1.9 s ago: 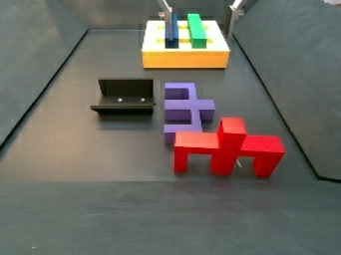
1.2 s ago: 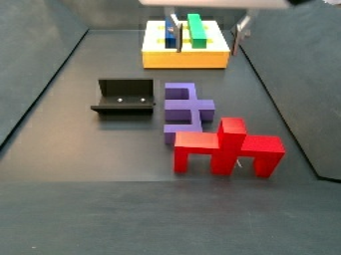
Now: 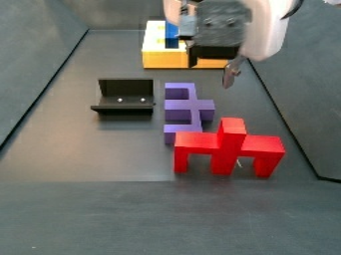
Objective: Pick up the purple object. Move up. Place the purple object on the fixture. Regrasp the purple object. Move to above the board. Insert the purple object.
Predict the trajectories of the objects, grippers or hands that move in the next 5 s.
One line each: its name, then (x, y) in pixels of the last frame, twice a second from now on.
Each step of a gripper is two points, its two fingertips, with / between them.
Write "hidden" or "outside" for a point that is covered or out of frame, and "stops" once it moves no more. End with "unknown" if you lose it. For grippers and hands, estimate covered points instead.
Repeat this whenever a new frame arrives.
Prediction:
purple three-pronged block: (186, 111) (186, 111) (186, 111) (186, 111) (186, 111) (186, 112) (184, 111) (186, 110) (186, 104) (187, 92) (186, 89)
gripper: (192, 65)/(225, 83) (199, 70)/(218, 93) (207, 77)/(215, 102) (206, 89)/(211, 114) (202, 99)/(207, 124) (203, 105)/(205, 120) (201, 106)/(204, 117) (203, 106)/(205, 117) (202, 105)/(204, 116) (205, 85)/(208, 96) (205, 84)/(208, 95)

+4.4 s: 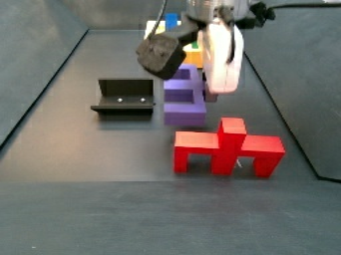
purple three-pronged block: (188, 92) (187, 90) (182, 85) (164, 71) (150, 62) (136, 54) (127, 50) (118, 46) (112, 38) (110, 32) (110, 27)
gripper: (205, 89)/(207, 100) (205, 84)/(208, 95) (201, 80)/(203, 91) (184, 65)/(188, 75) (166, 52)/(173, 61) (151, 42)/(160, 50) (136, 38)/(148, 46) (124, 31)/(139, 38) (112, 15)/(128, 22) (101, 0)/(119, 8) (109, 4)/(128, 9)

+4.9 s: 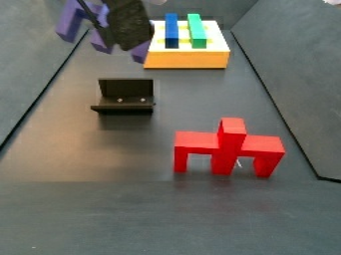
purple three-pronged block: (108, 27) (119, 28) (124, 34) (126, 48) (126, 66) (126, 79) (126, 83) stops
gripper: (106, 2)/(125, 8) (112, 6)/(131, 8) (112, 11)/(132, 10) (114, 24)/(133, 23) (113, 45)/(131, 46) (116, 63)/(134, 63) (105, 65)/(144, 65) (104, 65)/(142, 65) (100, 61)/(139, 61) (97, 60)/(137, 57) (97, 62)/(137, 55)

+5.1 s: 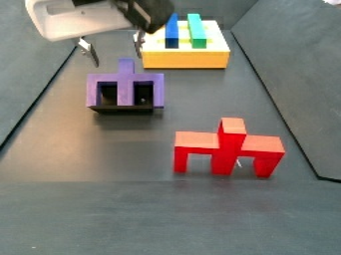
purple three-pronged block: (126, 86) (126, 86) (126, 86) (126, 86) (126, 86) (126, 86) (126, 86) (126, 85) (126, 85) (119, 57) (111, 28)
gripper: (97, 62)/(137, 54) (97, 63)/(138, 53) (98, 55)/(140, 47) (100, 50)/(141, 47) (106, 63)/(145, 61) (108, 71)/(147, 70) (109, 74)/(147, 72) (117, 73)/(135, 72) (118, 72)/(135, 72) (116, 69)/(134, 68) (104, 30)/(124, 30)

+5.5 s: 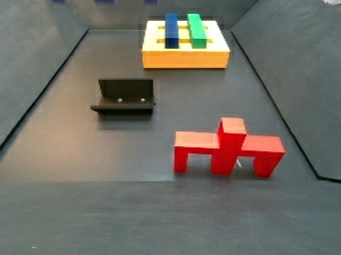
purple three-pronged block: (104, 0) hidden hidden hidden hidden (174, 0) (175, 0) (176, 1) (182, 4) (183, 10) (184, 12)
gripper: outside outside outside outside outside outside outside outside outside outside (176, 1)/(189, 1)

